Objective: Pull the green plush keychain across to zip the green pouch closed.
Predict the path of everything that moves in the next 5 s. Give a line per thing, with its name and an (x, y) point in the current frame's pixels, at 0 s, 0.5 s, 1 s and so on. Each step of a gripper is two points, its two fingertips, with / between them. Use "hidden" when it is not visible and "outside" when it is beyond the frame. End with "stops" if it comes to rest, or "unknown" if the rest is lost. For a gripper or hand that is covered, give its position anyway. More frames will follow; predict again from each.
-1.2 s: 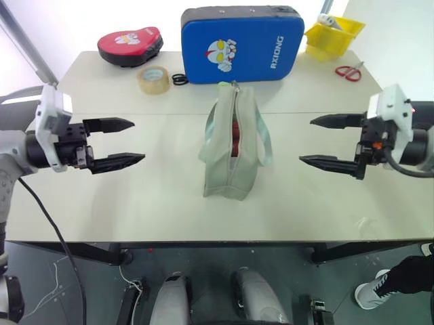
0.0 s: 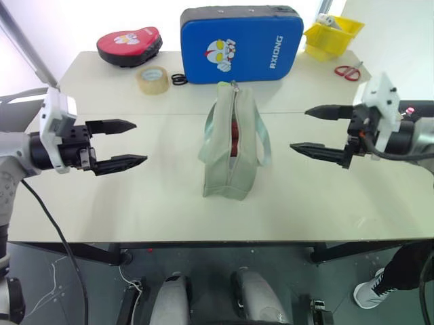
green zip pouch: (233, 143) (233, 143) (232, 143) (238, 119) (240, 132) (239, 157) (240, 163) (242, 162) (242, 162) (240, 160) (238, 159)
green plush keychain: (224, 87) (224, 87) (222, 87) (206, 56) (183, 91) (172, 138) (171, 149) (173, 148) (174, 147) (171, 140) (192, 129)
left gripper: (137, 126)/(148, 157) (143, 126)/(154, 158) (147, 130)/(157, 161) (148, 132)/(158, 163) (148, 129)/(158, 160) (148, 127)/(158, 159) (149, 129)/(158, 160) (151, 130)/(160, 161) (160, 129)/(168, 155) (167, 125)/(173, 138) (188, 120)/(190, 124)
right gripper: (304, 112)/(290, 146) (241, 111)/(233, 126) (213, 119)/(209, 125) (232, 109)/(227, 114) (242, 123)/(239, 128) (241, 146)/(239, 152) (251, 141)/(252, 163) (275, 133)/(276, 165) (288, 149)/(281, 162) (286, 147)/(278, 159) (284, 145)/(276, 157)

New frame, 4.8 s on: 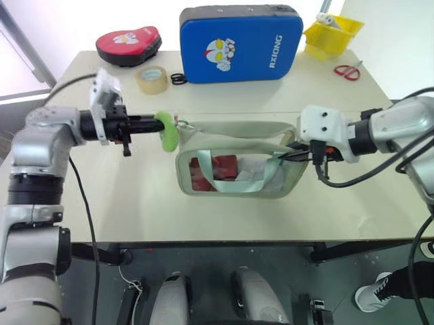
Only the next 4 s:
green zip pouch: (239, 159) (238, 159) (240, 159) (240, 160) (243, 161) (245, 162) (248, 164) (246, 163) (242, 160)
green plush keychain: (167, 131) (218, 126) (220, 125) (221, 128) (225, 129) (236, 124) (293, 135) (331, 161) (305, 171)
left gripper: (163, 123)/(165, 127) (208, 112)/(211, 120) (188, 105)/(197, 126) (191, 140)/(195, 156) (192, 143)/(198, 150) (193, 144)/(199, 152) (195, 147)/(201, 155) (193, 148)/(199, 156) (189, 146)/(195, 154)
right gripper: (285, 146)/(277, 158) (283, 144)/(275, 156) (284, 143)/(276, 155) (285, 142)/(278, 159) (281, 132)/(282, 168) (258, 122)/(254, 139) (299, 132)/(295, 141) (331, 160)/(328, 166) (303, 166)/(300, 173)

